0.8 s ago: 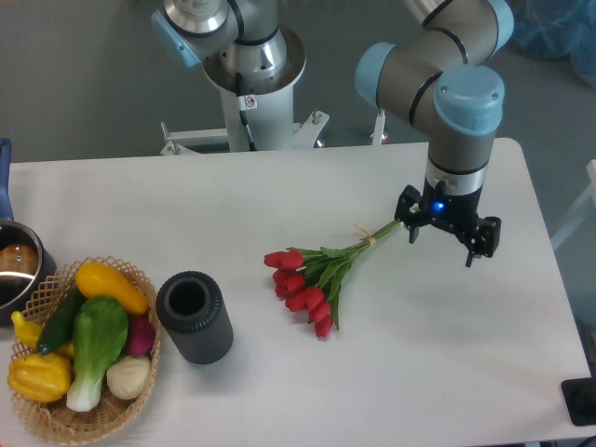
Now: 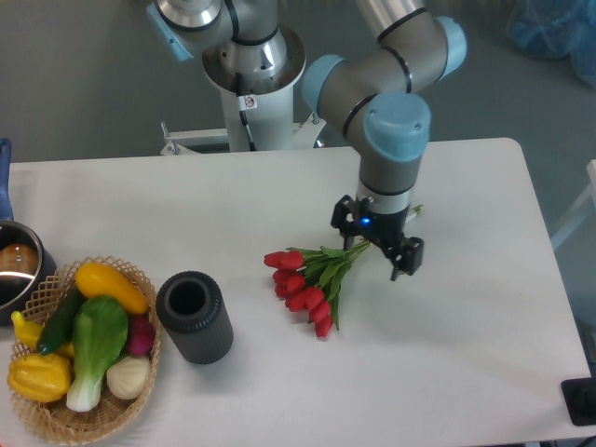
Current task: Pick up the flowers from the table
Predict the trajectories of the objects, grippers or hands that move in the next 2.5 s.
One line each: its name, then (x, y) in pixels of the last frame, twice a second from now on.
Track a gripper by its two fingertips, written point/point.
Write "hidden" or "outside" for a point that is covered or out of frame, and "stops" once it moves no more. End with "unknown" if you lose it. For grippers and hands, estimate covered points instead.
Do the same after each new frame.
red tulip bouquet: (330, 268) (330, 268) (330, 268) (348, 268) (367, 267) (382, 266)
gripper: (396, 277)/(352, 249) (364, 276)/(324, 245) (344, 275)/(307, 245) (332, 271)/(320, 262) (344, 265)/(344, 265) (391, 256)/(391, 256)

